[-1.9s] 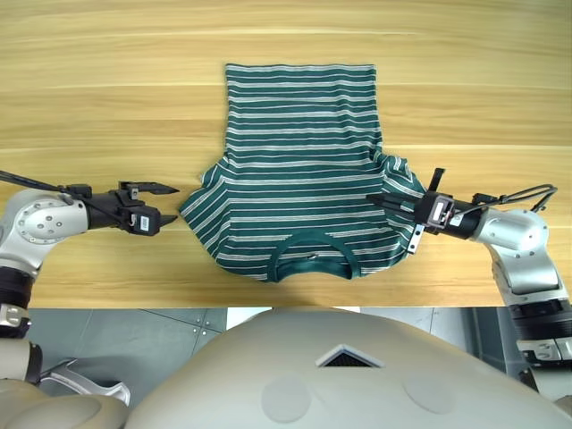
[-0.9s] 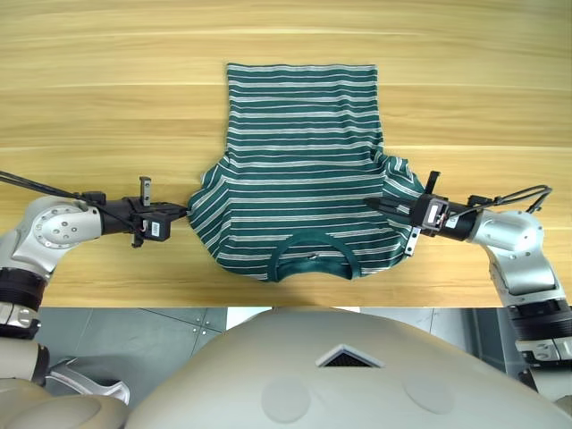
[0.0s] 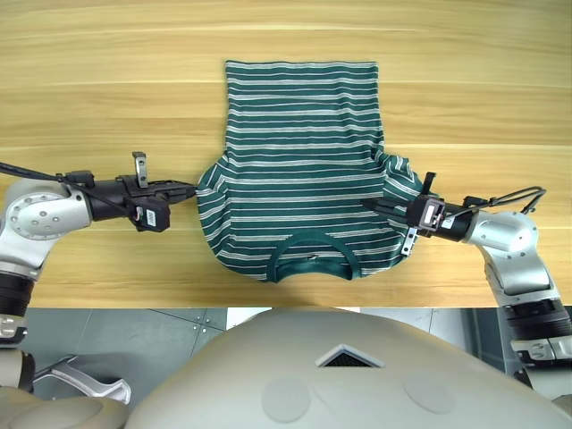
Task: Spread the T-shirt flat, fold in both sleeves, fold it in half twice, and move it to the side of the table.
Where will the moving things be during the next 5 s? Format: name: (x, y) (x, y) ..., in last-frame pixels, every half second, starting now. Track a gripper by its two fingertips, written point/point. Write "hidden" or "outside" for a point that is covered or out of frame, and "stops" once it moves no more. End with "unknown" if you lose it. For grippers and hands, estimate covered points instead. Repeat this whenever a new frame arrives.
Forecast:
green striped T-shirt: (305, 179) (310, 176) (312, 175) (313, 175) (314, 175) (314, 175) (314, 175) (314, 175) (314, 175) (316, 171) (318, 168)
left gripper: (200, 187)/(199, 190) (237, 178)/(236, 182) (254, 183)/(253, 186) (268, 189)/(267, 193) (249, 169)/(253, 191) (222, 143)/(231, 188) (221, 133)/(231, 185) (226, 126)/(235, 181) (229, 117)/(242, 174) (235, 116)/(248, 173) (241, 116)/(254, 172)
right gripper: (360, 200)/(360, 204) (359, 199)/(359, 202) (358, 199)/(358, 202) (356, 199)/(356, 202) (355, 198)/(355, 201) (355, 197)/(355, 200) (355, 197)/(355, 200) (355, 196)/(355, 200) (362, 196)/(361, 201) (398, 198)/(392, 209) (433, 199)/(423, 217)

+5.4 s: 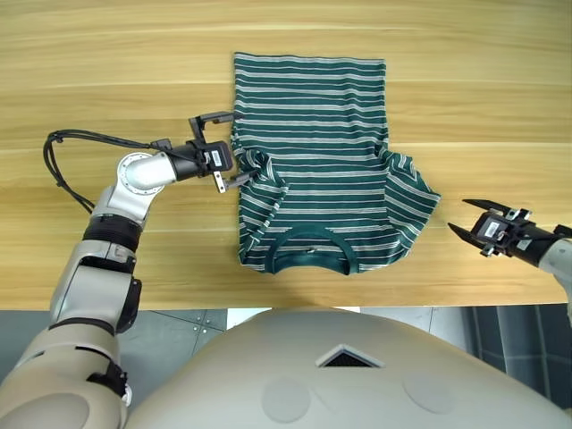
left gripper: (246, 115)/(259, 171) (247, 115)/(260, 170) (248, 115)/(261, 170) (248, 115)/(262, 170) (252, 116)/(264, 171) (256, 118)/(267, 173) (257, 119)/(268, 173) (259, 118)/(270, 173) (262, 116)/(273, 173) (259, 104)/(275, 165) (223, 164)/(228, 219)
right gripper: (462, 200)/(448, 223) (447, 191)/(437, 214) (434, 186)/(429, 206) (433, 198)/(431, 202) (399, 192)/(398, 196) (357, 186)/(357, 189) (351, 180)/(350, 192) (376, 168)/(366, 202) (396, 174)/(377, 225) (370, 197)/(356, 251) (423, 185)/(401, 238)

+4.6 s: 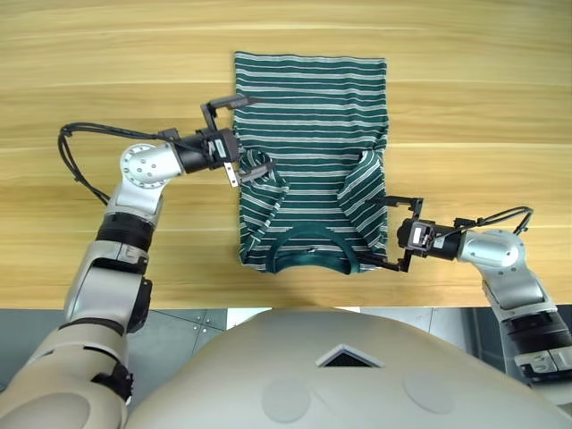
green striped T-shirt: (310, 162) (310, 162) (311, 163) (311, 164) (311, 164) (311, 164) (312, 166) (312, 170) (313, 174) (306, 197) (303, 181)
left gripper: (258, 100)/(276, 163) (214, 180)/(216, 233) (232, 202)/(231, 254) (247, 223)/(243, 270) (247, 231)/(244, 265) (246, 240)/(245, 260) (244, 246)/(243, 259) (241, 249)/(240, 259) (238, 253)/(236, 260) (232, 276)/(230, 285) (238, 212)/(238, 220)
right gripper: (366, 201)/(354, 256) (437, 181)/(413, 233) (406, 203)/(391, 255) (381, 223)/(372, 270) (375, 232)/(370, 263) (370, 242)/(368, 255) (370, 247)/(370, 253) (374, 249)/(375, 256) (379, 251)/(380, 258) (377, 268)/(379, 276) (372, 206)/(372, 214)

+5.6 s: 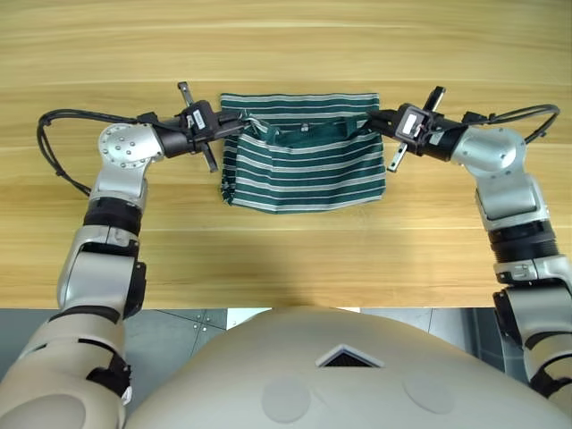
green striped T-shirt: (303, 151) (304, 132) (303, 135) (297, 142) (292, 149) (287, 162) (287, 179) (288, 181) (284, 193) (279, 206) (291, 170)
left gripper: (249, 115)/(250, 122) (248, 74)/(250, 80) (249, 95)/(250, 100) (223, 74)/(244, 79) (196, 53)/(237, 58) (175, 35)/(231, 41) (175, 34)/(232, 40) (177, 33)/(234, 40) (179, 33)/(236, 40) (180, 34)/(236, 41) (187, 37)/(242, 46)
right gripper: (366, 114)/(365, 122) (366, 81)/(363, 88) (355, 99)/(352, 105) (354, 109)/(348, 133) (354, 119)/(344, 161) (347, 145)/(337, 204) (344, 133)/(332, 192) (363, 99)/(344, 155) (372, 137)/(356, 195) (329, 130)/(317, 191) (314, 84)/(295, 137)

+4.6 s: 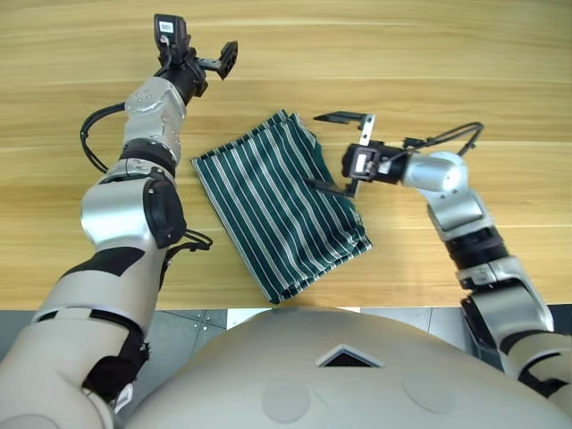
green striped T-shirt: (279, 206) (294, 161) (309, 179) (310, 188) (310, 188) (311, 189) (313, 189) (315, 189) (312, 190) stops
left gripper: (181, 34)/(237, 42) (189, 38)/(243, 46) (195, 37)/(248, 48) (231, 46)/(269, 80) (248, 54)/(278, 104) (254, 58)/(283, 109) (256, 61)/(284, 113) (258, 64)/(285, 116) (256, 75)/(278, 130) (249, 98)/(261, 164) (252, 141)/(253, 203)
right gripper: (313, 118)/(301, 180) (314, 75)/(294, 126) (333, 97)/(314, 148) (356, 118)/(334, 172) (365, 162)/(350, 216) (358, 185)/(345, 236) (356, 187)/(344, 237) (354, 189)/(343, 239) (351, 177)/(339, 232) (377, 136)/(354, 199) (380, 147)/(360, 210)

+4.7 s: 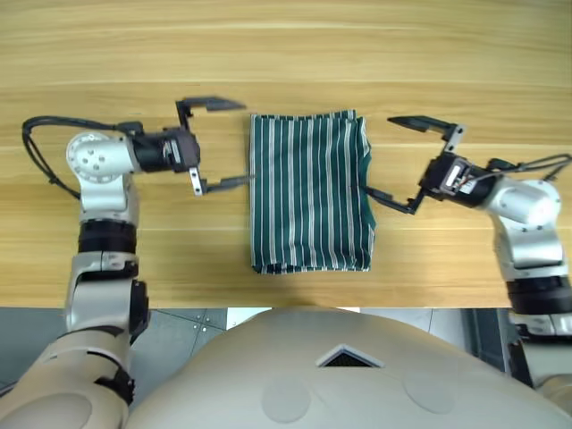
green striped T-shirt: (310, 193) (310, 193) (310, 193) (310, 193) (310, 193) (308, 193) (305, 196) (303, 198) (302, 187) (299, 176) (294, 161)
left gripper: (247, 107)/(255, 177) (256, 164)/(253, 220) (265, 220)/(251, 263) (273, 234)/(255, 271) (270, 246)/(258, 268) (263, 255)/(258, 263) (258, 257)/(256, 261) (256, 242)/(253, 247) (251, 198)/(250, 205) (248, 159)/(248, 165) (248, 134)/(249, 139)
right gripper: (387, 119)/(359, 186) (376, 166)/(360, 225) (365, 213)/(361, 265) (359, 237)/(358, 268) (359, 247)/(359, 262) (358, 252)/(358, 257) (358, 254)/(358, 260) (360, 237)/(360, 244) (358, 188)/(359, 195) (355, 146)/(354, 153) (340, 133)/(339, 138)

